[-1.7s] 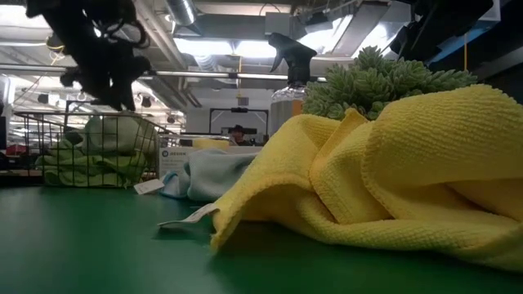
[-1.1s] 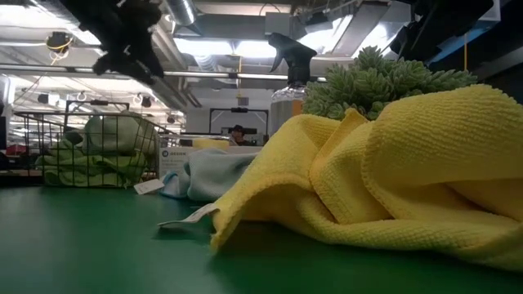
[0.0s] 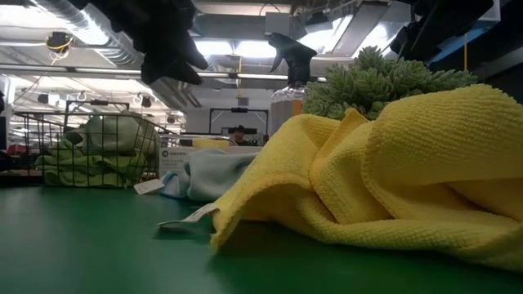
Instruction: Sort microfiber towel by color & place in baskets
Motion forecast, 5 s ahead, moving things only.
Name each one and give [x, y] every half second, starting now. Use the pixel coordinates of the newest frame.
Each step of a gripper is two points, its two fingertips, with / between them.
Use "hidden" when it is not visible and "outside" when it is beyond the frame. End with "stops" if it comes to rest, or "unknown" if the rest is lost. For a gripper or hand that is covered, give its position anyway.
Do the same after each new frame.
light blue microfiber towel: [219, 175] [219, 176] [219, 178] [220, 178] [221, 175] [224, 165] [229, 115] [252, 50] [264, 22] [269, 8] [268, 10]
robot's left gripper: [201, 82]/[205, 68] [213, 101]/[216, 87] [202, 162]/[205, 156] [207, 214]/[210, 215] [219, 205]/[220, 205] [223, 152]/[223, 151] [231, 57]/[231, 56] outside outside stops
robot's right gripper: [416, 46]/[399, 67] [416, 46]/[399, 67] [416, 46]/[399, 67] [416, 46]/[399, 67] [416, 46]/[399, 67] [409, 38]/[392, 60] outside/[364, 25] outside outside outside outside

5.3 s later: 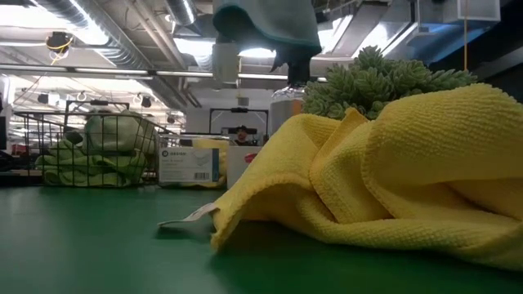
light blue microfiber towel: [266, 11] [266, 20] [270, 18] [279, 3] [304, 0] [329, 33] hidden hidden hidden hidden hidden
robot's right gripper: outside outside outside outside outside outside [321, 56]/[321, 56] [307, 108]/[308, 109] [299, 111]/[300, 111] [333, 136]/[333, 136] [331, 138]/[332, 138]

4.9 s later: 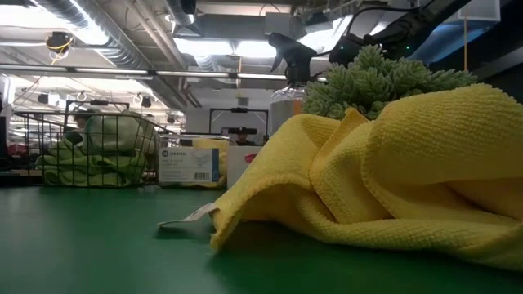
robot's right gripper: [332, 138]/[333, 138] [325, 137]/[330, 138] [335, 108]/[342, 110] [344, 64]/[349, 71] [382, 8]/[376, 27] outside [515, 96]/[487, 102] [493, 182]/[473, 177] [497, 212]/[480, 205] [488, 210]/[486, 209] [497, 176]/[496, 176]

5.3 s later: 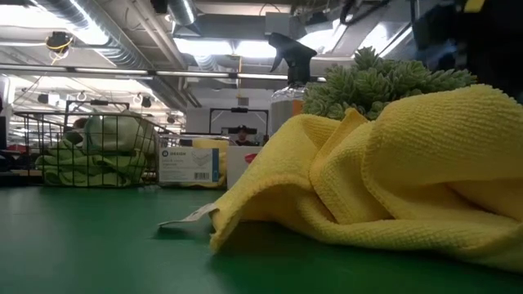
robot's left gripper: outside [203, 15]/[200, 2] [199, 29]/[196, 18] [199, 25]/[197, 14] [199, 25]/[197, 14] [199, 25]/[197, 14] [199, 25]/[197, 14] [199, 25]/[197, 14] [199, 26]/[197, 14] [199, 26]/[197, 15] [200, 11]/outside
robot's right gripper: [491, 124]/[489, 125] [430, 22]/[429, 22] [365, 3]/[365, 4] [343, 68]/[344, 68] [331, 132]/[332, 132] [332, 166]/[332, 165] [332, 166]/[333, 166] [346, 154]/[348, 154] [336, 117]/[339, 118] [332, 80]/[334, 82] [316, 44]/[316, 47]

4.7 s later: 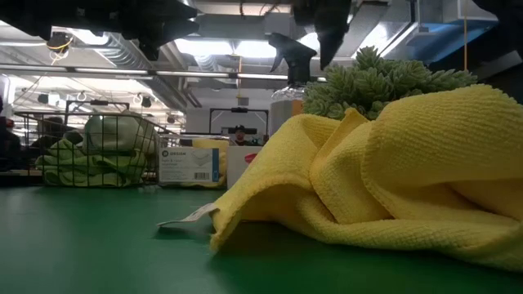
yellow microfiber towel: [388, 180] [388, 180] [388, 180] [388, 180] [388, 180] [388, 180] [391, 181] [390, 177] [318, 152] [214, 131] [212, 49]
robot's left gripper: [199, 26]/[196, 14] outside [239, 29]/[230, 3] [257, 141]/[255, 126] [272, 153]/[272, 134] [265, 169]/[264, 146] [285, 193]/[285, 173] [284, 160]/[284, 159] [258, 62]/[258, 62] outside outside
robot's right gripper: [325, 67]/[326, 68] [315, 40]/[315, 43] [315, 41]/[315, 43] [315, 40]/[315, 43] [315, 40]/[315, 44] [315, 41]/[315, 44] [315, 41]/[315, 44] [325, 13]/[324, 18] outside [401, 20]/[395, 27] [412, 35]/[406, 43]

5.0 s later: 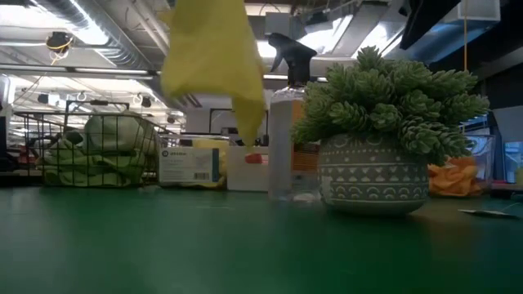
yellow microfiber towel: [212, 49] [202, 59] [205, 89] [207, 119] [208, 141] [208, 155] [209, 152] [211, 150] stops
robot's left gripper: outside outside outside [216, 62]/[216, 62] [219, 122]/[219, 122] [206, 161]/[206, 161] [211, 155]/[213, 156] [209, 128]/[213, 130] [204, 98]/[208, 98] [216, 80]/[219, 79] [242, 55]/[244, 52]
robot's right gripper: [412, 35]/[406, 43] [413, 47]/[406, 54] [411, 49]/[404, 56] [411, 49]/[404, 56] [411, 49]/[405, 56] [414, 48]/[407, 56] [428, 43]/[418, 54] [431, 42]/[420, 54] [477, 13]/[465, 37] outside outside

